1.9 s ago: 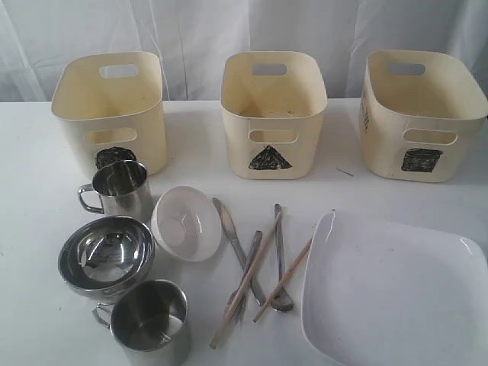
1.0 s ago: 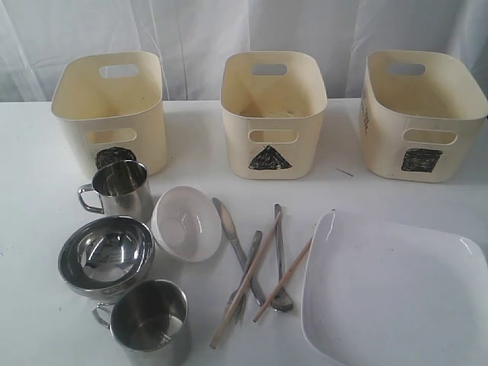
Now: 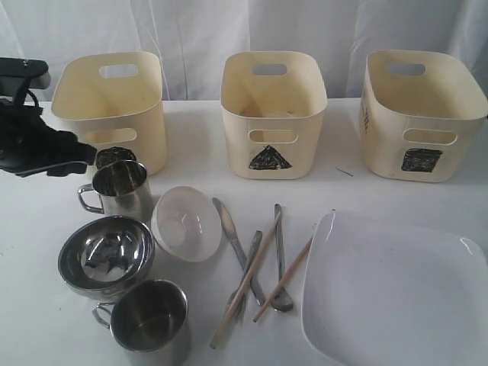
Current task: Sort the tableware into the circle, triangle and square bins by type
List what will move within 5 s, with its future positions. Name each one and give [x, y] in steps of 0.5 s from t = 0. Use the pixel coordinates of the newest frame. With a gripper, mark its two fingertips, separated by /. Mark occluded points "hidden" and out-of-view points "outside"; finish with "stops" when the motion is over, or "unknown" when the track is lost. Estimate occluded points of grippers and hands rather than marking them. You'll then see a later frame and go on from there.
steel mug: [120, 192] [120, 192] [120, 192] [118, 193] [101, 164] [83, 124] [96, 123] [107, 118] [115, 103] stops
robot's left gripper: [48, 163]/[89, 166] [62, 178]/[109, 179] [75, 164]/[120, 167] [86, 180]/[124, 184] [86, 172]/[93, 173] [57, 88]/[65, 89] [85, 40]/[92, 42] [75, 62]/[104, 71] [56, 68]/[89, 74] [38, 188]/[72, 192] [44, 213]/[85, 222]

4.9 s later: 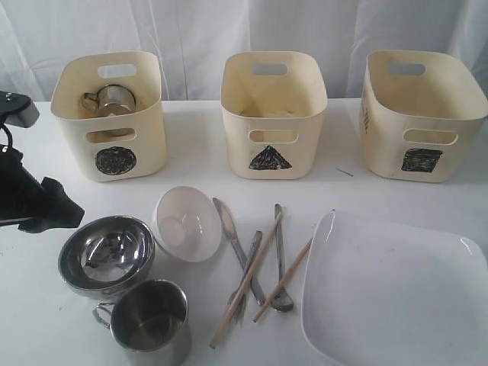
steel bowl: [107, 257] [107, 257] [107, 257] [97, 254] [88, 252] [86, 223] [94, 157] [103, 90] [107, 112] [111, 133] [111, 133]
white bowl: [187, 223] [187, 223] [187, 223] [186, 225] [186, 227] [178, 231] [160, 237] [142, 243] [161, 238] [181, 233] [182, 232]
robot's left gripper: [40, 208]/[81, 218] [56, 234]/[94, 244] [62, 245]/[98, 256] [66, 259]/[99, 268] [78, 252]/[91, 255] [45, 194]/[57, 197] [55, 29]/[67, 33] [84, 80]/[94, 83] [80, 98]/[102, 104] [68, 70]/[91, 76] [52, 104]/[76, 109]

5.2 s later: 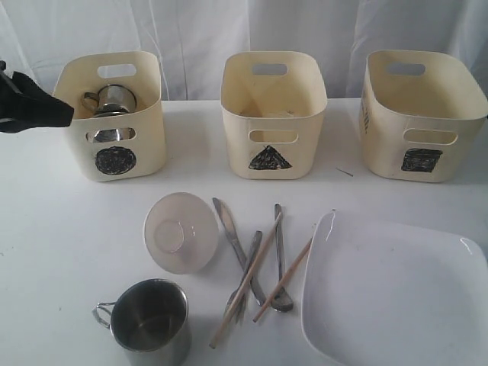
white bowl: [181, 233] [164, 241] [146, 243] [159, 242] [160, 229] [145, 188] [130, 135] [117, 98] [114, 121] [113, 134] [113, 134]
robot's left gripper: [47, 111]/[71, 116] [111, 157]/[132, 166] [124, 199]/[149, 228] [121, 200]/[147, 229] [136, 229]/[141, 232] [116, 77]/[122, 80] [90, 54]/[96, 56] [105, 84]/[110, 87] [102, 66]/[126, 79] [67, 105]/[87, 111] [85, 160]/[102, 164]

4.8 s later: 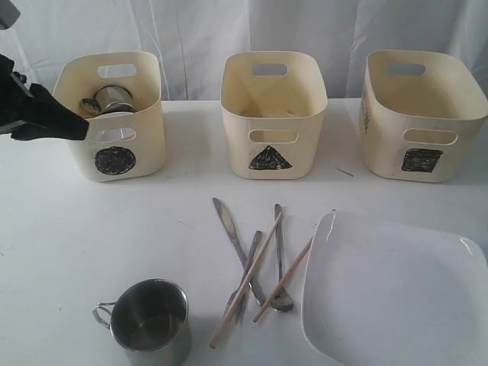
steel mug with wire handle: [149, 325] [149, 325] [149, 325] [149, 325] [148, 323] [146, 271] [139, 90] [103, 70] [112, 101] [112, 112] [111, 113]
robot's left gripper: [68, 130]/[87, 133] [101, 227]/[123, 245] [109, 259]/[131, 283] [116, 270]/[138, 293] [125, 282]/[148, 304] [143, 282]/[148, 285] [116, 44]/[124, 49] [91, 50]/[99, 54] [97, 74]/[120, 88] [117, 95]/[132, 101] [211, 191]/[231, 208]

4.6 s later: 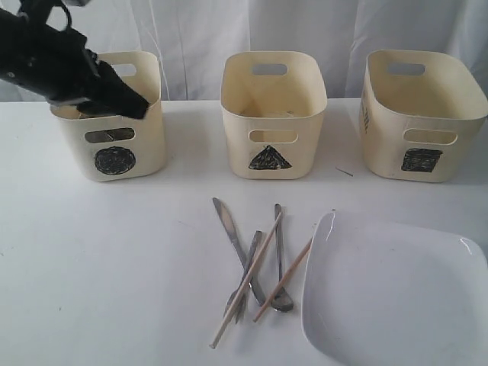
wooden chopstick: [246, 280] [246, 280] [246, 280] [246, 280] [246, 280] [247, 269] [249, 215] [252, 162] [263, 114] [275, 69] [277, 43]
robot's left gripper: [134, 109]/[148, 114] [224, 202]/[246, 224] [219, 288]/[240, 318] [209, 305]/[236, 329] [218, 310]/[244, 334] [215, 322]/[234, 341] [212, 324]/[219, 332] [194, 204]/[202, 211] [222, 118]/[230, 124] [267, 76]/[275, 81] [247, 88]/[255, 91]

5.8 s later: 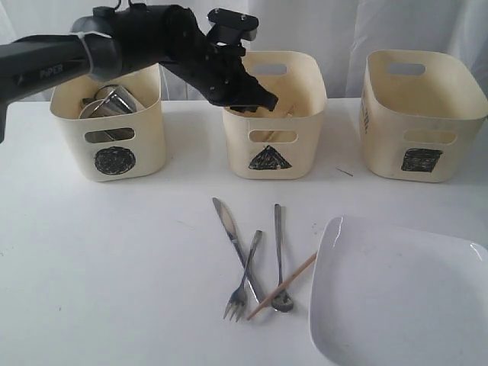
robot's left gripper: [244, 102]/[263, 108] [220, 153]/[239, 161] [233, 247]/[253, 262] [229, 261]/[257, 280] [226, 276]/[254, 295] [224, 285]/[248, 305] [221, 286]/[245, 305] [231, 294]/[234, 296] [204, 287]/[206, 290] [223, 258]/[228, 262] [227, 253]/[250, 267]

